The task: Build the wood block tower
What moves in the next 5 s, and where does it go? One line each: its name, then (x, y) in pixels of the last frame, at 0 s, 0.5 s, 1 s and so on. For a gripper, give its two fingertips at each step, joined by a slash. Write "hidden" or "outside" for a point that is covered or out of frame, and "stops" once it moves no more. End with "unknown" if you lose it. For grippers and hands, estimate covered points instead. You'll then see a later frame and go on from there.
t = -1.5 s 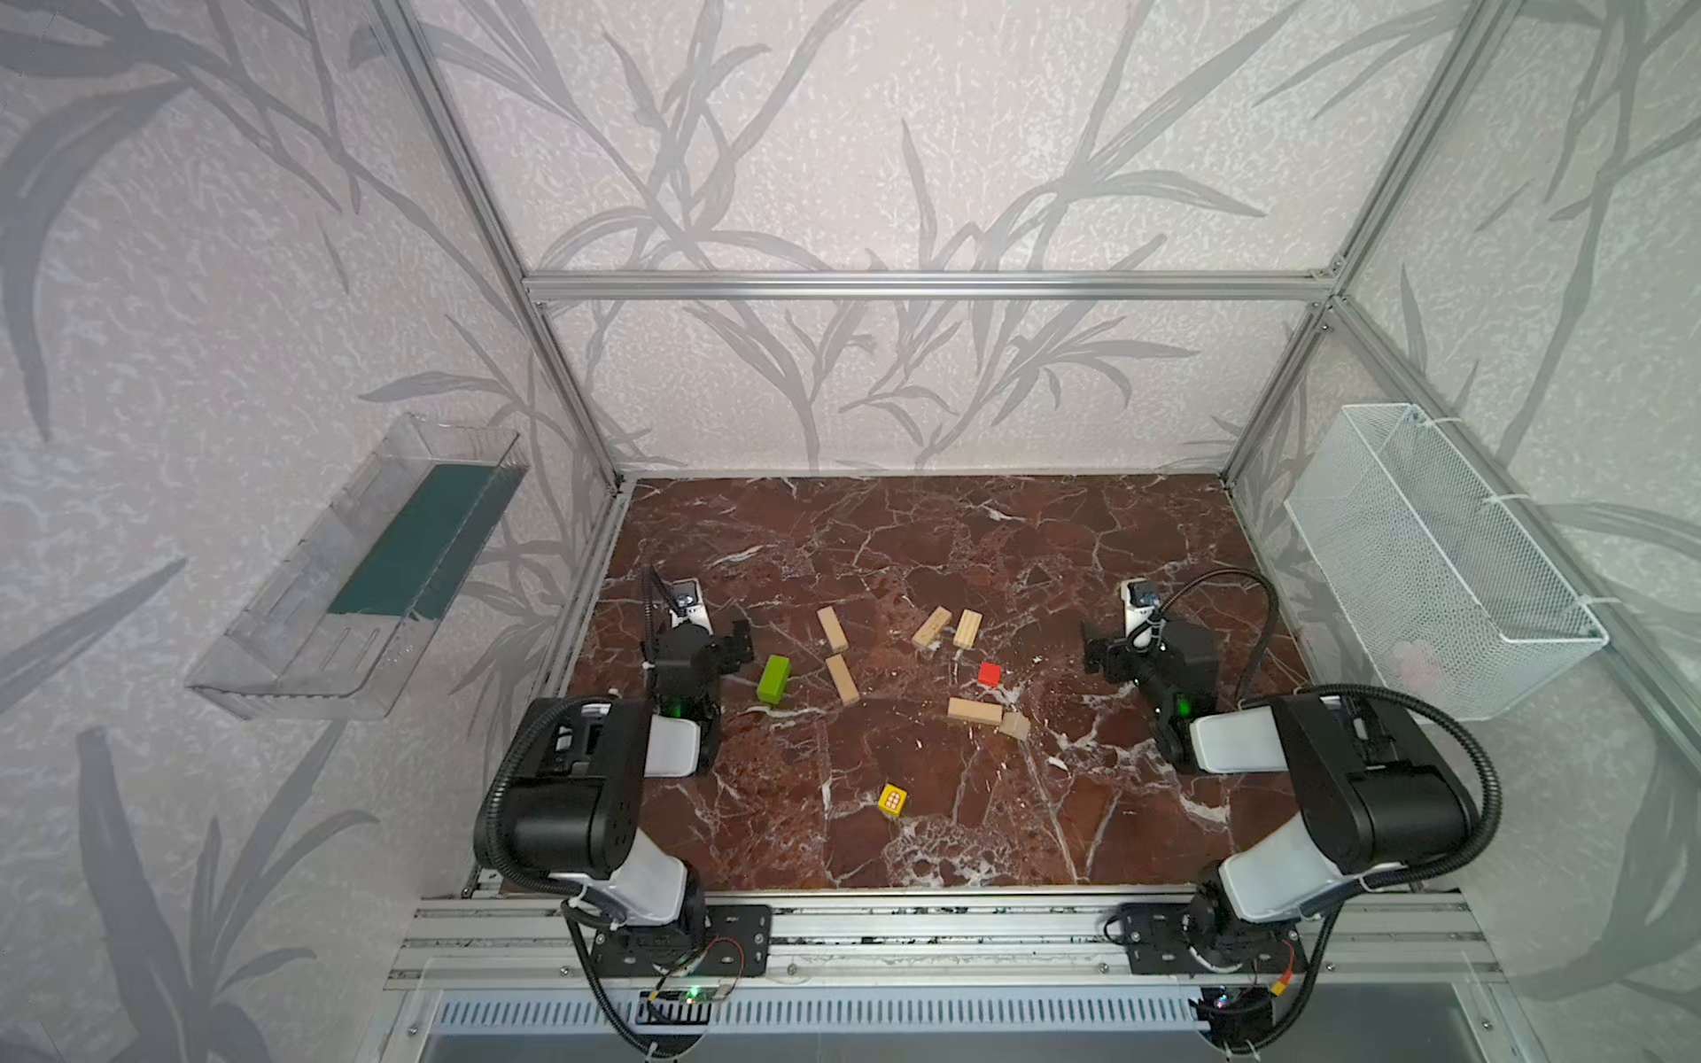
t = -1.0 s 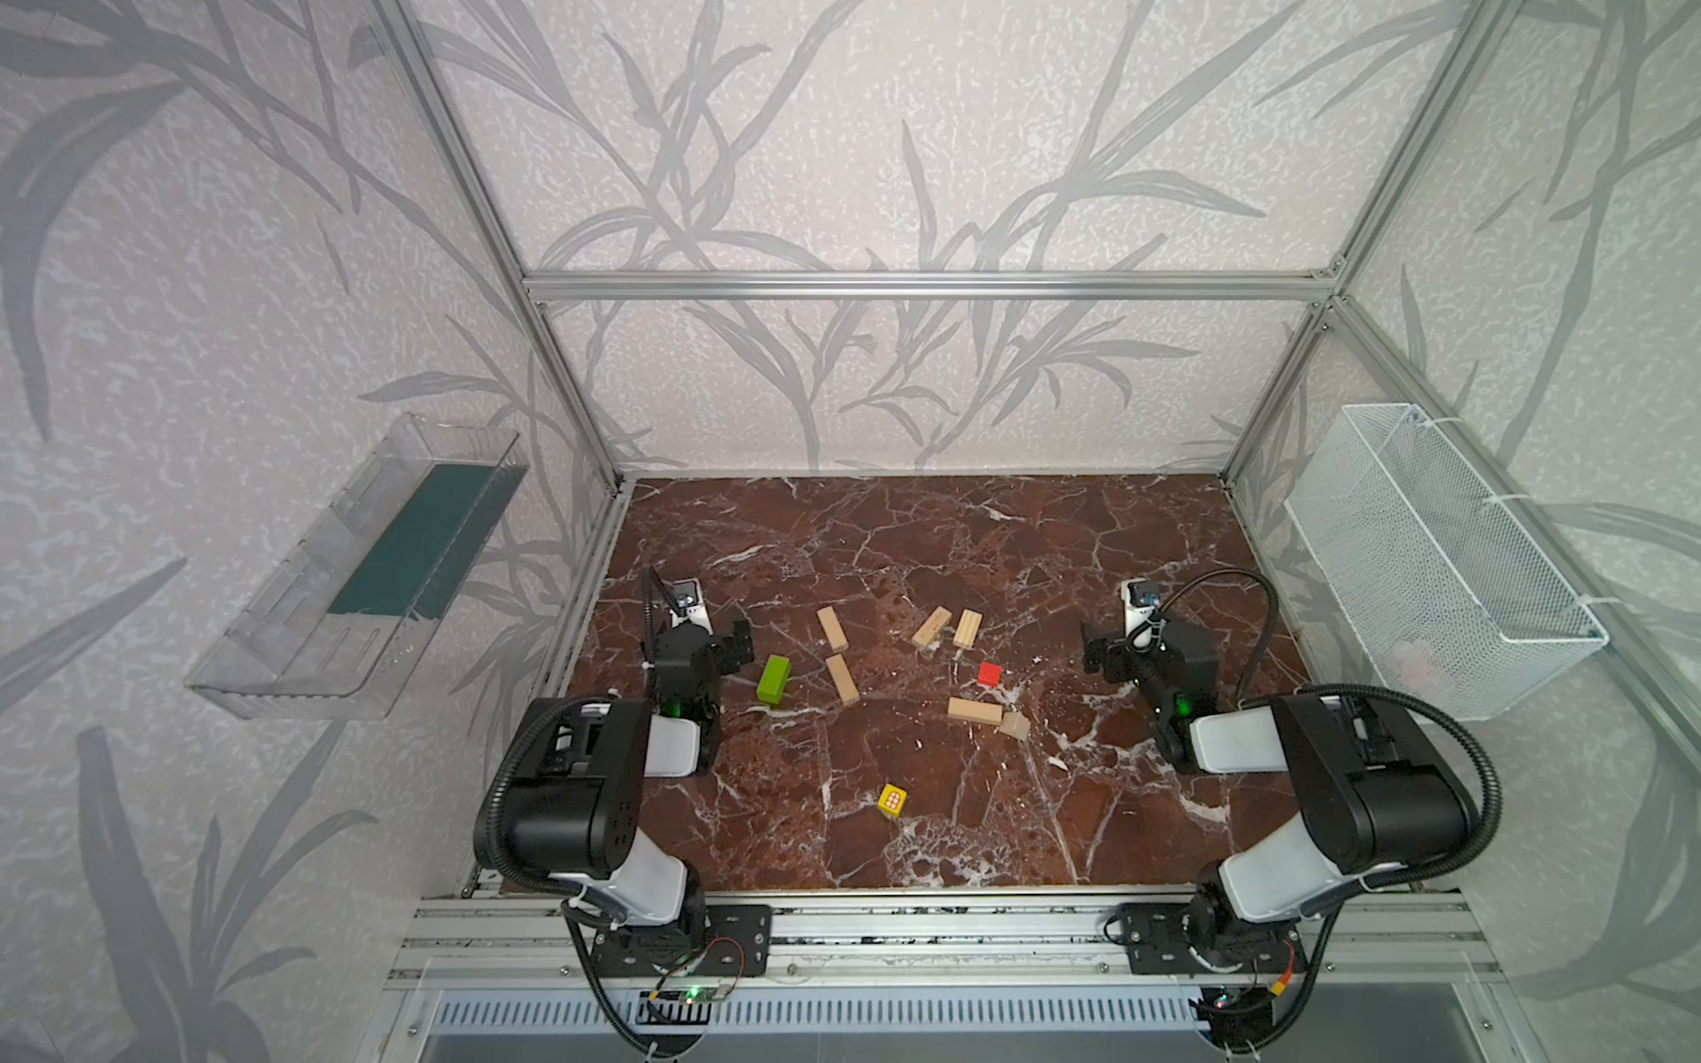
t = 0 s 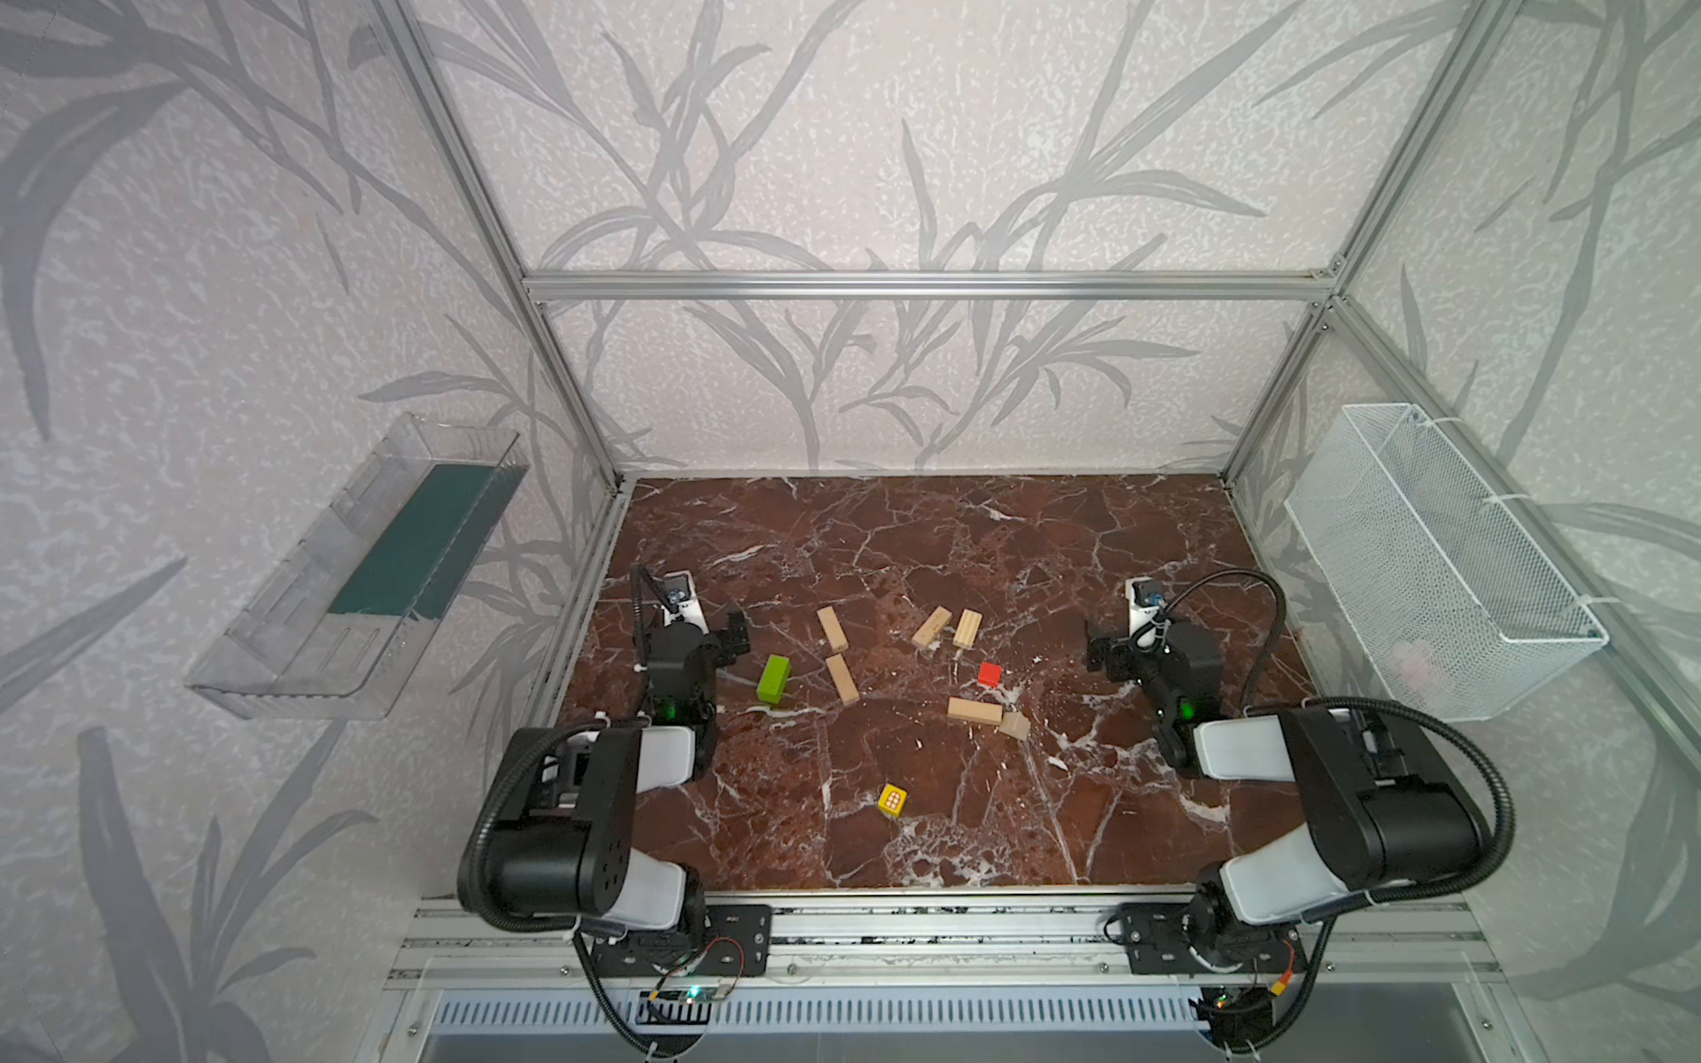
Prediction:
plain wooden block: (843, 680) (843, 680) (843, 680) (843, 680) (843, 680) hidden hidden hidden hidden (858, 702) (880, 718)
robot's left gripper: (661, 612)/(725, 602) (645, 605)/(711, 585) (668, 627)/(722, 593) (734, 663)/(789, 636) (793, 682)/(844, 666) (818, 684)/(862, 675) (825, 684)/(859, 678) (834, 679)/(856, 675) (842, 678)/(854, 676) (860, 696)/(870, 695) (880, 713)/(891, 713)
robot's right gripper: (1086, 621)/(1149, 611) (1101, 587)/(1167, 589) (1098, 613)/(1153, 634) (1028, 667)/(1086, 664) (977, 719)/(1030, 692) (956, 736)/(1002, 696) (951, 745)/(994, 699) (951, 743)/(994, 696) (952, 744)/(995, 697) (961, 736)/(1010, 698) (965, 736)/(1016, 703)

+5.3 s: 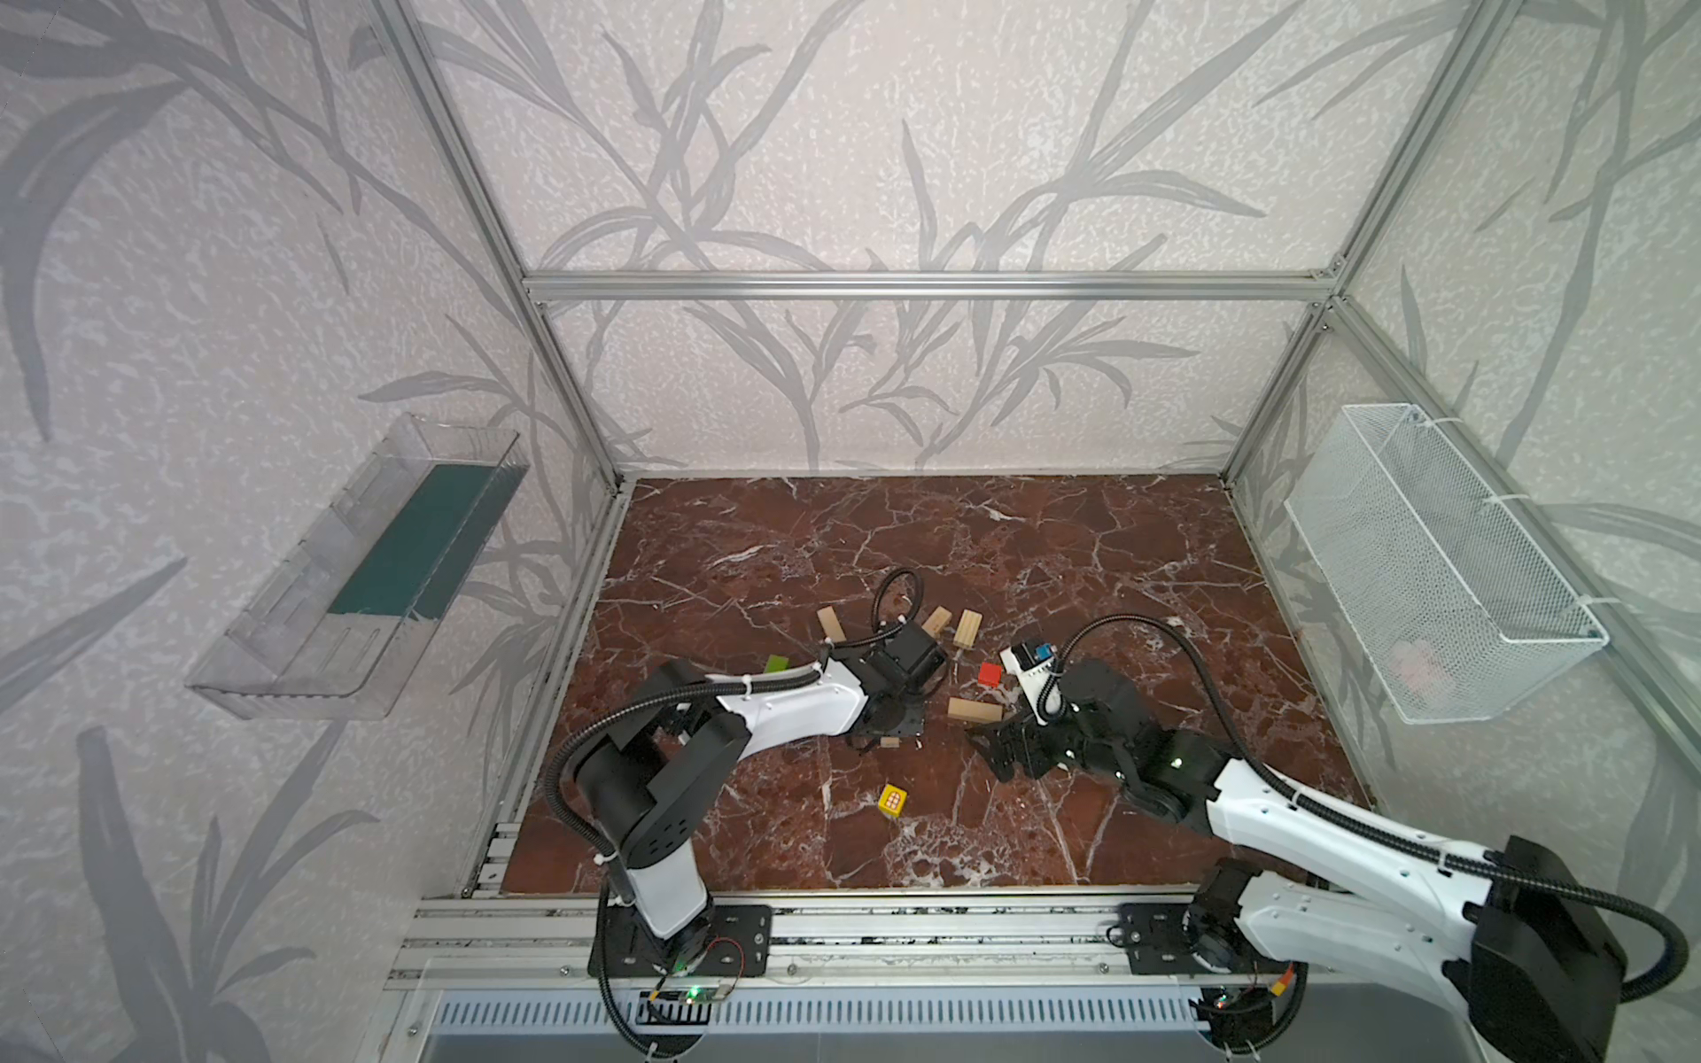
robot's left gripper: (889, 716)/(899, 716) (892, 717)/(906, 718) (891, 717)/(910, 717) (890, 716)/(906, 716) (887, 716)/(913, 716) (879, 708)/(909, 708) (862, 718)/(893, 718) (856, 718)/(887, 717) (855, 715)/(887, 713) (848, 713)/(880, 710) (838, 713)/(869, 708)
robot's right gripper: (966, 735)/(1017, 702) (969, 734)/(1020, 701) (973, 736)/(1025, 705) (976, 735)/(1030, 706) (976, 735)/(1031, 705) (964, 733)/(1020, 703) (956, 725)/(996, 695) (962, 724)/(990, 697) (965, 719)/(984, 701) (964, 720)/(978, 708) (952, 718)/(968, 714)

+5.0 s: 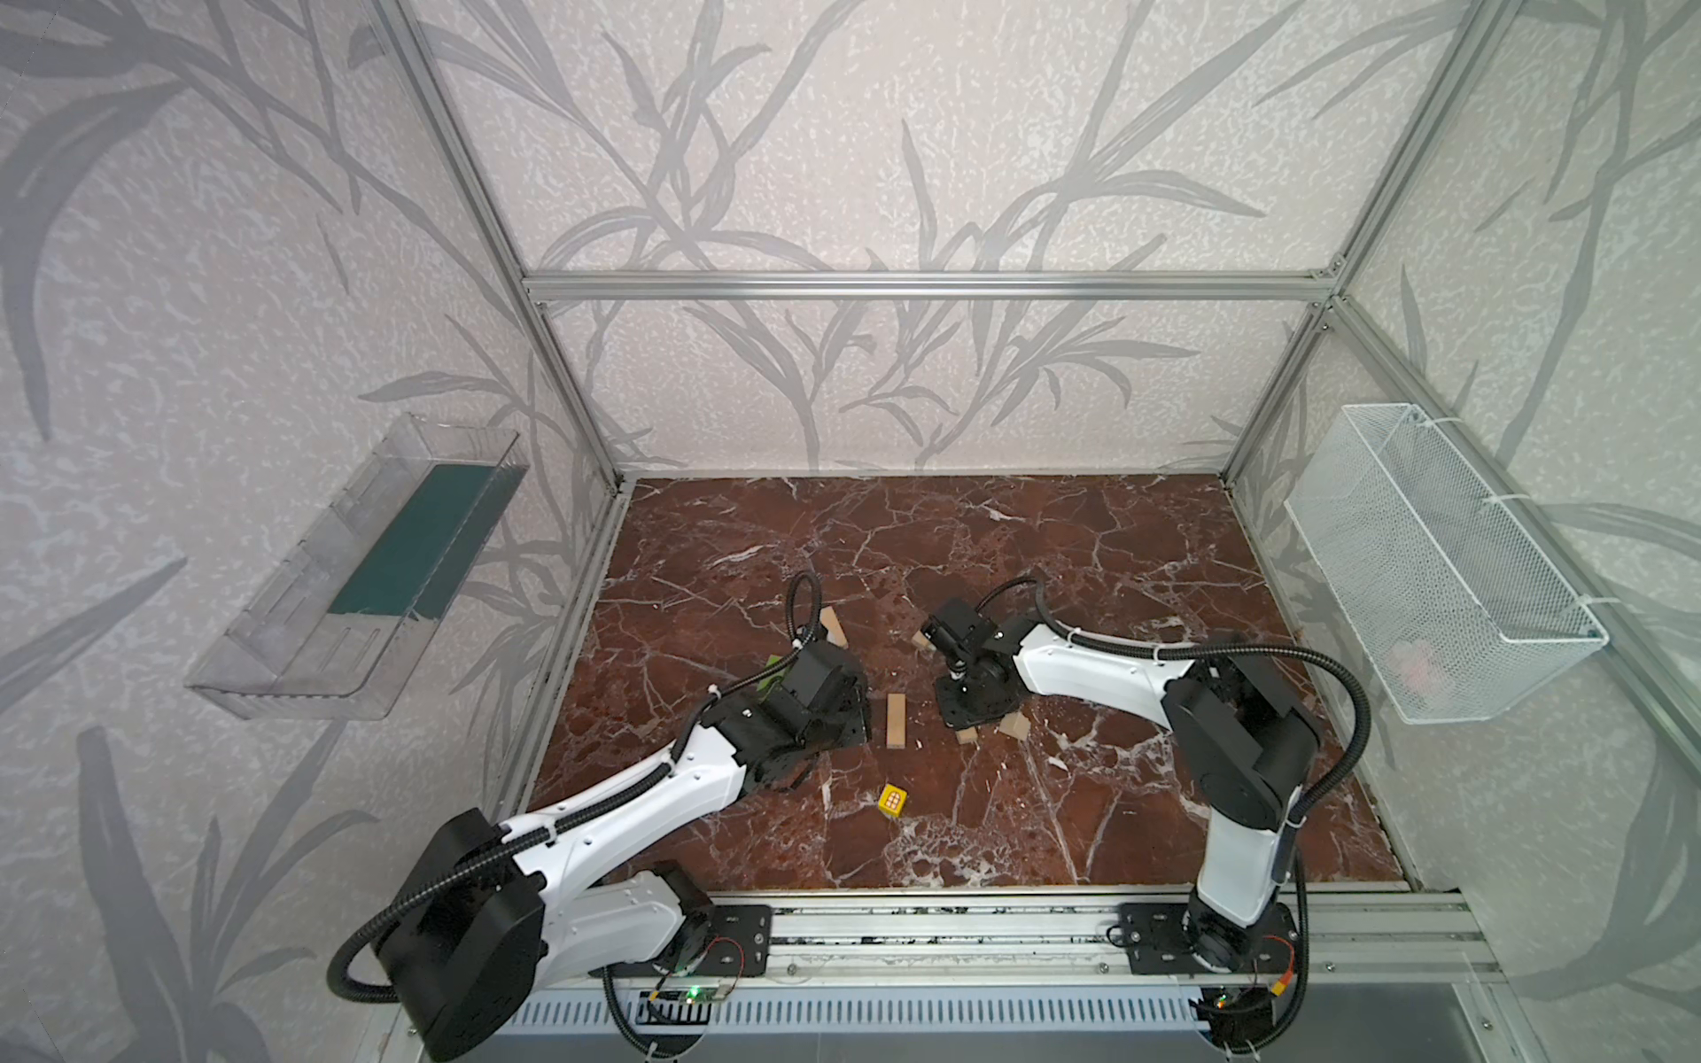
plain wooden block: (962, 718) (947, 718) (938, 718) (938, 718) (938, 718) (935, 718) (926, 718) (921, 719) stops
robot's right gripper: (950, 718)/(966, 714) (929, 717)/(946, 716) (920, 713)/(948, 712) (942, 707)/(964, 708) (935, 713)/(950, 714) (930, 717)/(941, 719) (924, 718)/(936, 720) (919, 720)/(931, 723) stops

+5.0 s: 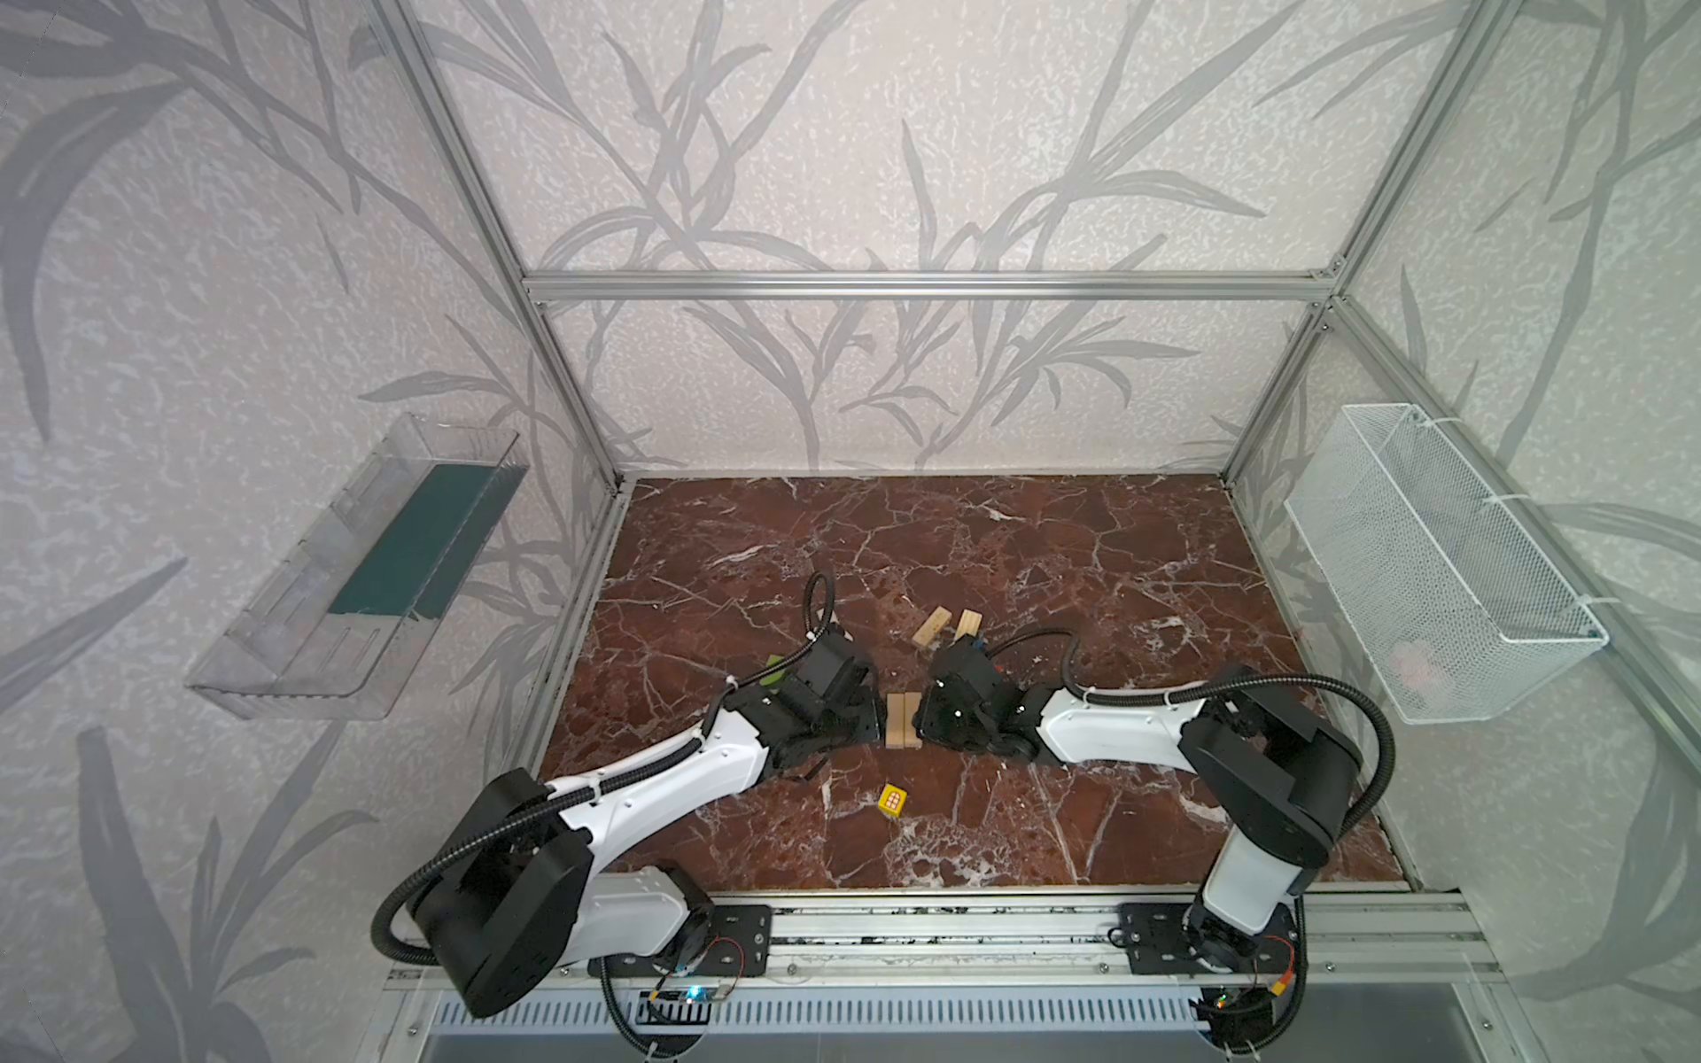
robot's left gripper: (855, 716)/(884, 711) (855, 716)/(884, 711) (853, 718)/(882, 713) (852, 714)/(881, 710) (849, 717)/(878, 712) (848, 716)/(877, 711) (848, 716)/(877, 711) (840, 701)/(872, 696) (829, 644)/(865, 635) (815, 636)/(849, 627) (826, 632)/(850, 626)
robot's right gripper: (913, 720)/(922, 724) (913, 725)/(922, 728) (920, 713)/(937, 717) (923, 752)/(942, 750) (915, 762)/(930, 760) (914, 755)/(927, 753) (916, 753)/(928, 752) (916, 743)/(929, 740) (949, 694)/(972, 685) stops

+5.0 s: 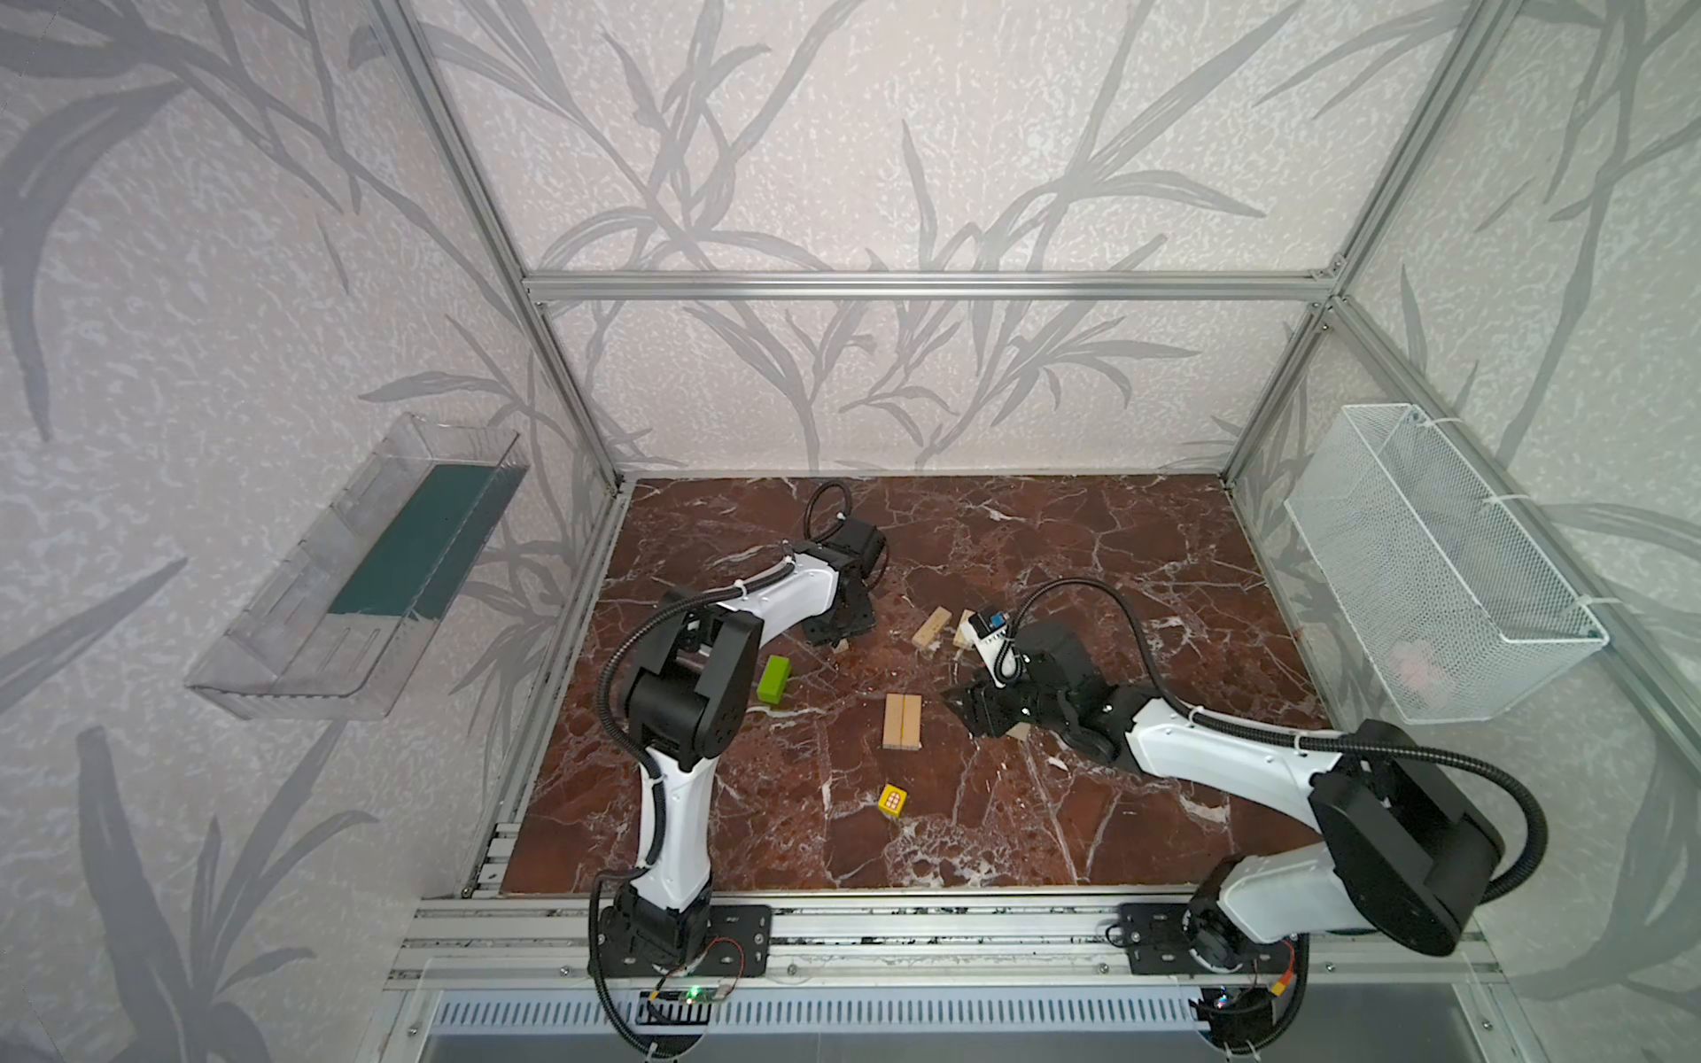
plain wooden block: (832, 630) (832, 630) (832, 632) (836, 652) (865, 685) (886, 705) (893, 716) stops
robot's left gripper: (826, 632)/(850, 626) (826, 632)/(842, 627) (833, 632)/(842, 629) (833, 651)/(842, 649) (872, 691)/(882, 692) (882, 704)/(892, 705) (892, 709)/(902, 710) stops
robot's right gripper: (942, 697)/(973, 676) (942, 697)/(974, 676) (942, 697)/(974, 676) (958, 697)/(995, 676) (964, 737)/(999, 719) (955, 728)/(987, 707) stops

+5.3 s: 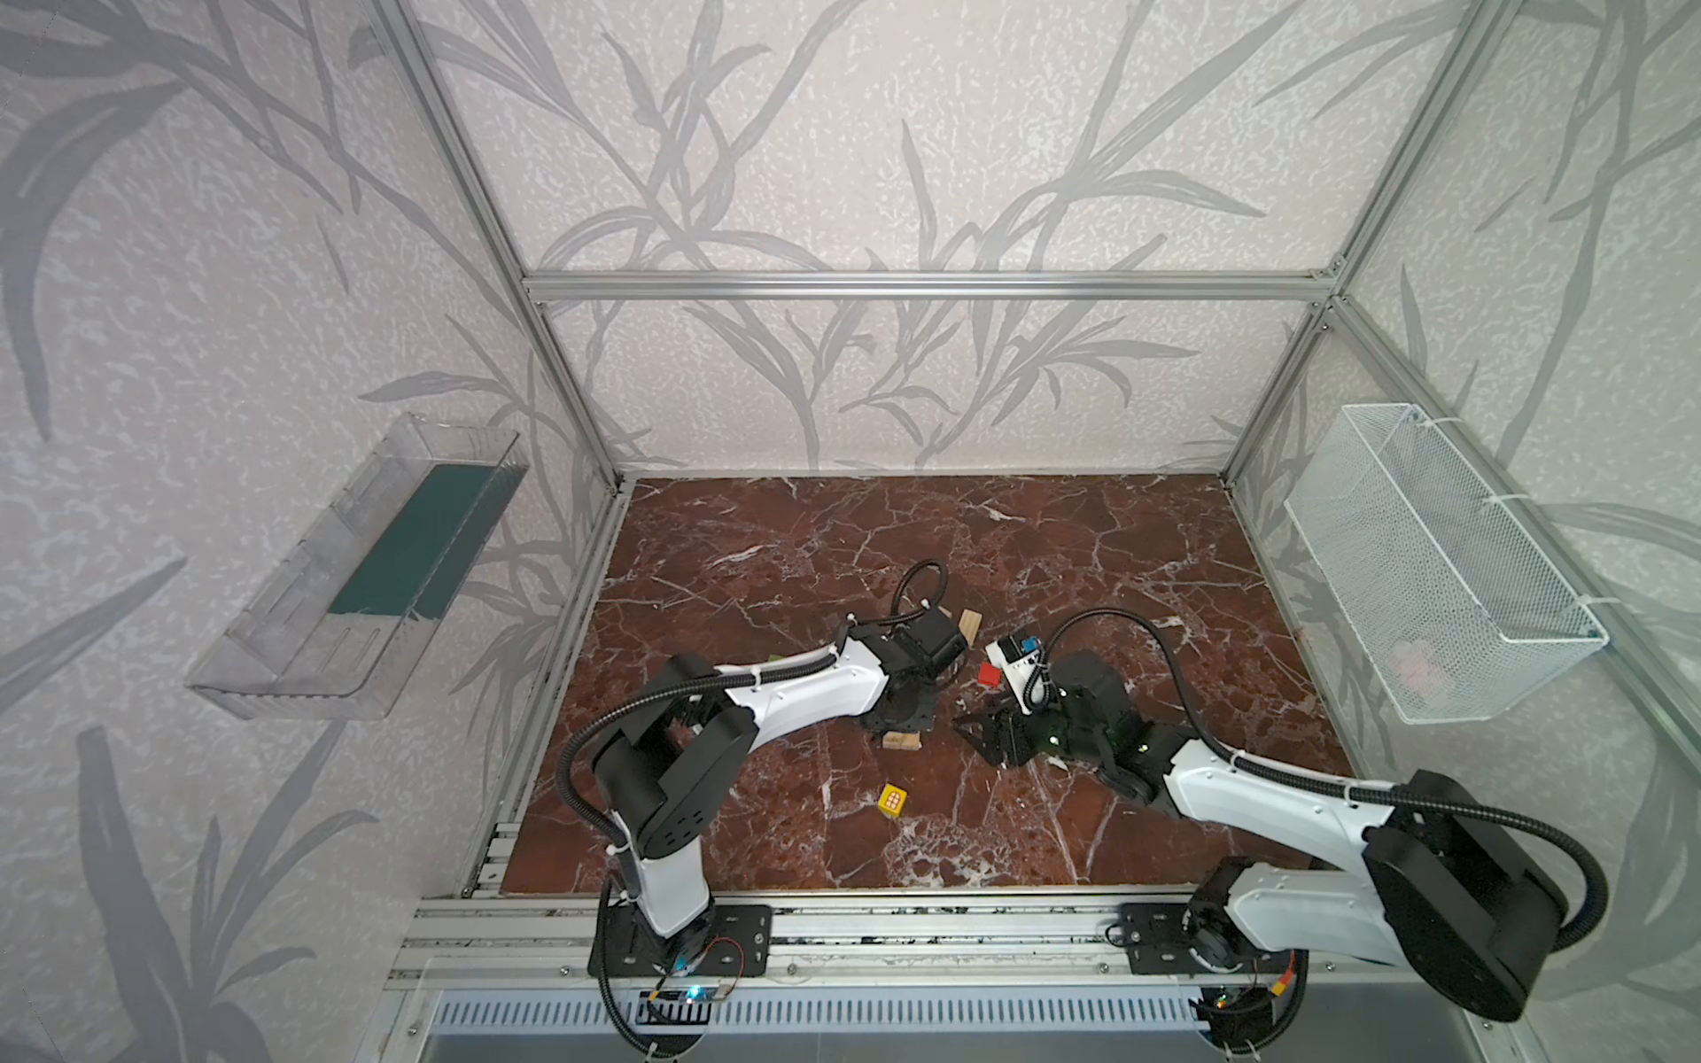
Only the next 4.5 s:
robot's left gripper: (896, 715)/(905, 716) (895, 716)/(905, 717) (892, 715)/(904, 716) (888, 717)/(905, 718) (882, 713)/(910, 715) (857, 669)/(895, 671) (827, 682)/(866, 681) (818, 683)/(859, 680) stops
robot's right gripper: (954, 724)/(986, 703) (954, 724)/(986, 703) (954, 723)/(987, 703) (955, 723)/(987, 702) (958, 721)/(992, 701) (963, 661)/(1007, 658) (930, 651)/(977, 653) (913, 643)/(959, 645) (904, 631)/(946, 634) (904, 625)/(933, 623)

